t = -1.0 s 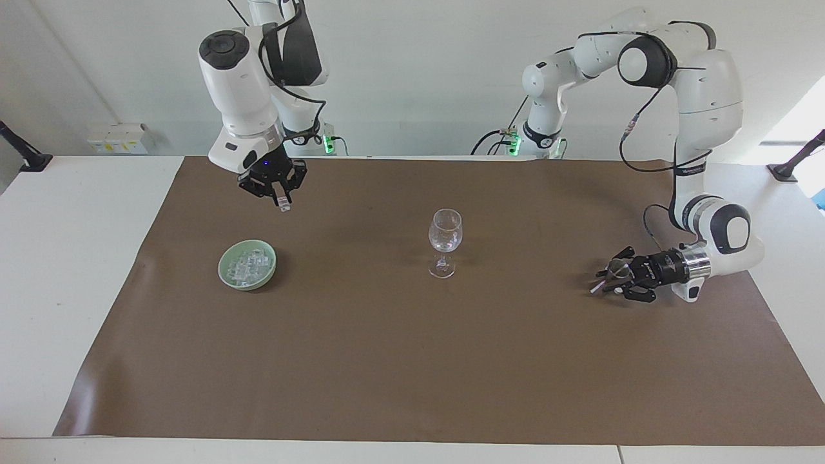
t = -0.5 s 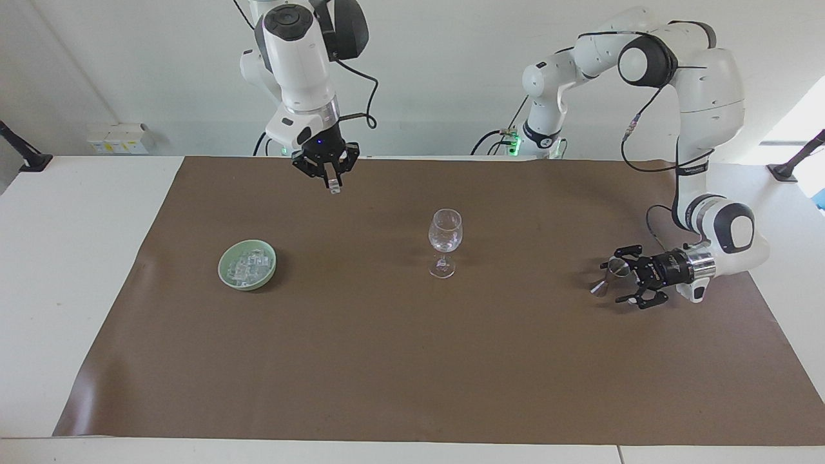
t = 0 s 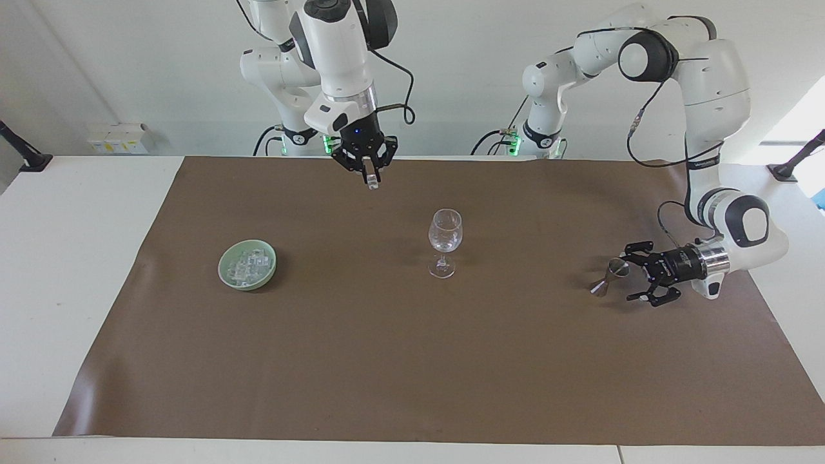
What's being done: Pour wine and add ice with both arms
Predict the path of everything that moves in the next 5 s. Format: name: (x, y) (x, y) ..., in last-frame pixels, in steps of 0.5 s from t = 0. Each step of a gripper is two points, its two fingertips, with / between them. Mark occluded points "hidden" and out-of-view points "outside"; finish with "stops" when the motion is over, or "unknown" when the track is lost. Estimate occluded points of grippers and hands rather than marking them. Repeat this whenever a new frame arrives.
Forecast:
clear ice cube: (373, 182) (414, 188) (443, 204) (447, 213) (448, 217) (448, 224) (446, 234) stops
robot's left gripper: (630, 297)/(614, 264) (641, 279)/(630, 248) (659, 262)/(654, 234) (642, 241)/(654, 217) (628, 195)/(652, 179) (623, 185)/(658, 177) (645, 170)/(684, 166) (659, 154)/(696, 151) (653, 147)/(693, 145) (657, 151)/(698, 148) (652, 157)/(694, 155)
robot's right gripper: (369, 181)/(378, 180) (411, 188)/(420, 187) (439, 203)/(448, 201) (444, 214)/(453, 212) (443, 216)/(453, 213) (440, 217)/(456, 212) (427, 217)/(464, 206) (363, 220)/(405, 215) (325, 204)/(369, 203) (269, 176)/(313, 181) (203, 150)/(247, 155)

